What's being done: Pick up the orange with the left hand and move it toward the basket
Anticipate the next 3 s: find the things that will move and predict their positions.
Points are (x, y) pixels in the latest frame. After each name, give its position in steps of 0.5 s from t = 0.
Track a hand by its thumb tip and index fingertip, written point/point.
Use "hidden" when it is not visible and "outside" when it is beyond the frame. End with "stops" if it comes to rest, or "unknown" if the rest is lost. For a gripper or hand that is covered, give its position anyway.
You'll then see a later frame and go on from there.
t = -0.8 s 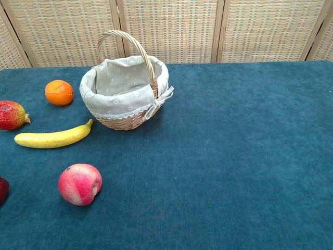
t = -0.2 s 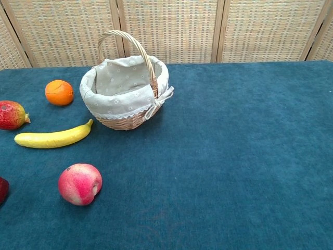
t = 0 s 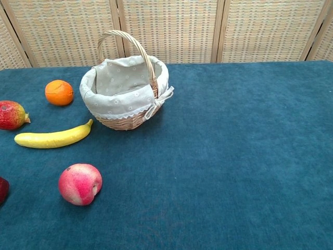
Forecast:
orange: (59, 93) (59, 93) (59, 93) (55, 85) (35, 42) (62, 52) (112, 99)
five-fingered robot hand: outside (33, 99)/(40, 61) (47, 104)/(54, 73) (56, 96)/(59, 73) (38, 55)/(40, 26) (60, 68)/(71, 35) (95, 75)/(105, 19)

